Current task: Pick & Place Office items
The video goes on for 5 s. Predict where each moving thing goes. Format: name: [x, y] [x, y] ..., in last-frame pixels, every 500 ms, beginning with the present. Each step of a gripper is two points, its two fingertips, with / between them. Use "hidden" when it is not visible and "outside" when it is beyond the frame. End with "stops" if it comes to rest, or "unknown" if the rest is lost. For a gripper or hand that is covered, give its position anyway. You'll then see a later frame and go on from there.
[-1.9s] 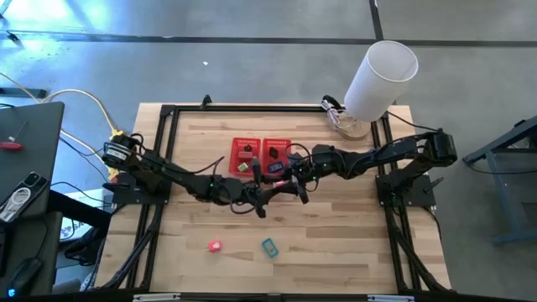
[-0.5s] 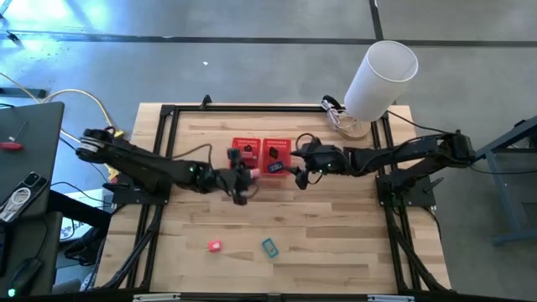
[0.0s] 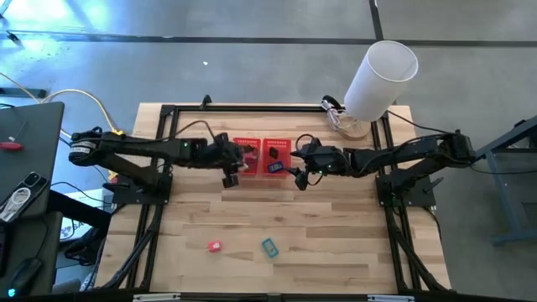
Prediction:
robot's left gripper: [241, 156]/[243, 163] [233, 155]/[235, 161] [239, 158]/[241, 164] [239, 155]/[241, 160] [239, 155]/[242, 162] [238, 152]/[241, 159] [244, 155]/[246, 163] [246, 186]/[247, 195] [254, 215]/[250, 225] [264, 226]/[260, 236] [267, 227]/[257, 243]
robot's right gripper: [284, 167]/[290, 155] [284, 163]/[290, 151] [285, 164]/[291, 152] [285, 165]/[292, 153] [285, 169]/[291, 156] [285, 172]/[291, 159] [285, 175]/[290, 162] [289, 193]/[294, 179] [291, 197]/[295, 183] [292, 211]/[295, 197] [293, 211]/[296, 196]

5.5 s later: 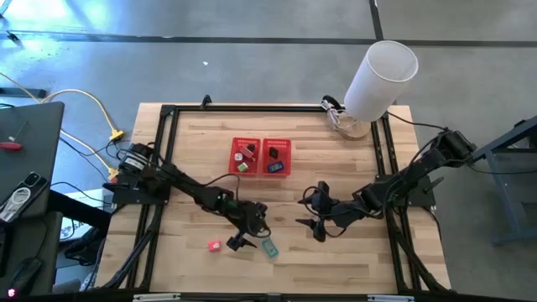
teal rectangular item: [269, 247] [269, 247] [269, 247] [269, 247] [269, 247] [271, 247] [274, 244] [275, 221] stops
robot's left gripper: [268, 231]/[257, 247] [269, 235]/[258, 250] [271, 233]/[261, 249] [272, 232]/[263, 249] [276, 236]/[266, 252] [278, 238]/[269, 252] [277, 240]/[273, 247] [277, 217]/[277, 225] [275, 214]/[276, 221] stops
robot's right gripper: [295, 219]/[298, 203] [294, 220]/[297, 204] [293, 221]/[296, 206] [293, 221]/[295, 205] [293, 221]/[295, 205] [293, 221]/[295, 205] [293, 222]/[296, 207] [291, 219]/[297, 209] [278, 227]/[282, 214] [275, 222]/[279, 211] [277, 220]/[278, 216]

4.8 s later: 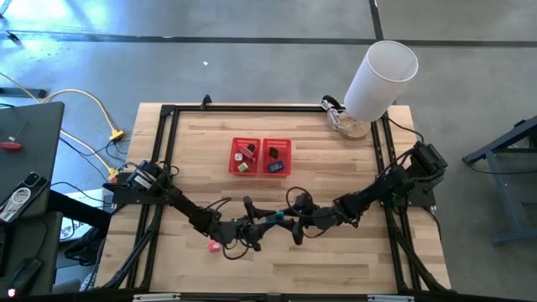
teal rectangular item: [274, 217] [274, 218] [276, 220] [277, 222] [277, 223] [276, 223] [277, 223] [277, 225] [276, 231] [275, 236] [275, 237]
robot's left gripper: [276, 214]/[277, 221] [276, 213]/[277, 222] [274, 220]/[275, 230] [268, 225]/[268, 232] [268, 223]/[269, 229] [270, 223]/[270, 231] [272, 221]/[272, 229] [272, 225]/[272, 228] [266, 241]/[265, 244] [270, 235]/[269, 238] [270, 235]/[269, 238]
robot's right gripper: [276, 222]/[279, 214] [277, 219]/[278, 217] [278, 220]/[278, 218] [280, 226]/[280, 223] [280, 225]/[280, 223] [280, 225]/[280, 223] [279, 225]/[280, 223] [280, 225]/[280, 222] [285, 254]/[282, 239] [287, 250]/[284, 238] [286, 246]/[284, 236]

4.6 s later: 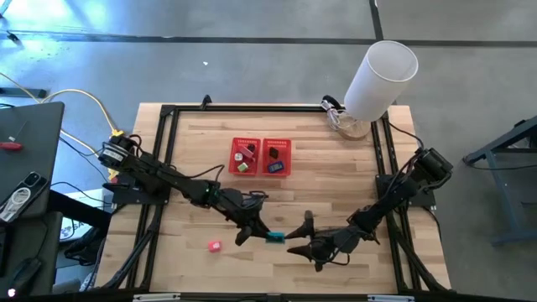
teal rectangular item: [275, 237] [275, 237] [276, 237] [276, 237] [278, 234] [279, 231] [279, 230] [279, 229] [279, 228] [280, 224] [284, 201]
robot's left gripper: [270, 236]/[269, 238] [270, 235]/[269, 238] [270, 235]/[270, 238] [270, 235]/[270, 238] [273, 232]/[272, 235] [274, 229]/[274, 231] [275, 227]/[274, 229] [275, 223]/[274, 225] [275, 223]/[274, 226] [279, 217]/[276, 224] [274, 190]/[275, 198]
robot's right gripper: [287, 249]/[284, 238] [286, 246]/[285, 237] [287, 249]/[285, 238] [288, 256]/[285, 233] [282, 243]/[280, 221] [281, 242]/[279, 221] [280, 236]/[279, 226] [279, 231]/[278, 222] [279, 231]/[278, 223] [280, 232]/[279, 223] [286, 213]/[287, 205]

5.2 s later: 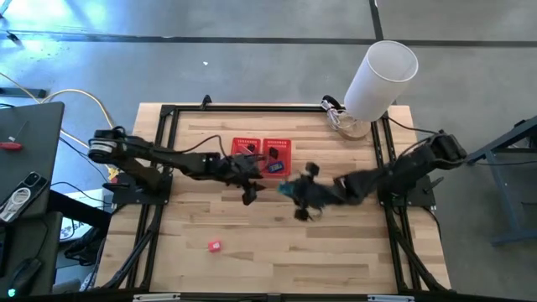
teal rectangular item: [286, 190] hidden hidden hidden hidden hidden hidden [278, 167] stops
robot's left gripper: [264, 179]/[267, 189] [246, 177]/[250, 186] [244, 175]/[248, 185] [244, 176]/[248, 186] [243, 177]/[248, 187] [240, 187]/[242, 199] [234, 210]/[233, 222] [226, 224]/[225, 236] [222, 233]/[221, 246] [221, 235]/[221, 247] [218, 239]/[218, 251]
robot's right gripper: [285, 194]/[287, 186] [278, 160]/[281, 154] [276, 162]/[280, 156] [275, 167]/[279, 160] [269, 165]/[274, 157] [269, 166]/[273, 156] [269, 192]/[272, 180] [270, 205]/[274, 193] stops

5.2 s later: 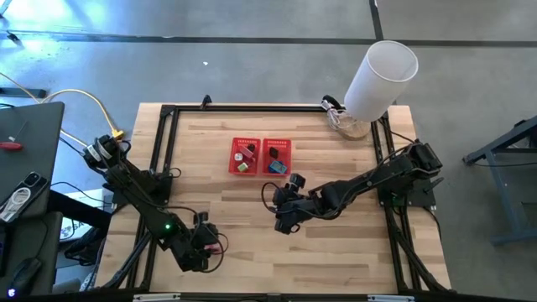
small pink block: [215, 246] [215, 246] [215, 246] [215, 246] [230, 229] [238, 226] [239, 225] [242, 222] [244, 219] [245, 219] [247, 224]
robot's left gripper: [218, 239]/[218, 251] [218, 238]/[218, 250] [216, 239]/[217, 251] [217, 240]/[217, 248] [234, 222]/[235, 230] [243, 220]/[245, 228] [243, 219]/[245, 226] [246, 214]/[249, 221] [248, 214]/[251, 221] [249, 211]/[252, 220] [248, 221]/[251, 232]
robot's right gripper: [271, 206]/[275, 195] [271, 207]/[275, 195] [271, 207]/[275, 195] [271, 214]/[274, 202] [256, 229]/[260, 219] [245, 226]/[250, 218] [240, 229]/[245, 221] [240, 225]/[245, 217] [240, 226]/[244, 216] [242, 223]/[244, 215] [245, 224]/[247, 216]

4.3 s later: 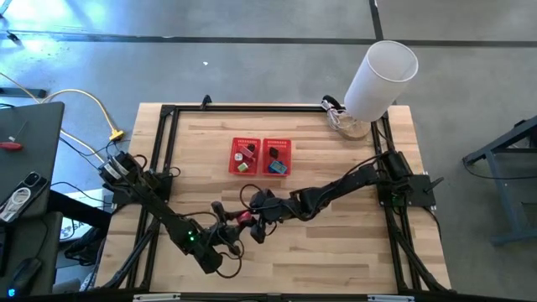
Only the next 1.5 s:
small pink block: [244, 217] [246, 222] [248, 226] [249, 231]
robot's left gripper: [249, 211]/[251, 219] [249, 215]/[252, 225] [248, 224]/[251, 236] [247, 231]/[248, 244]

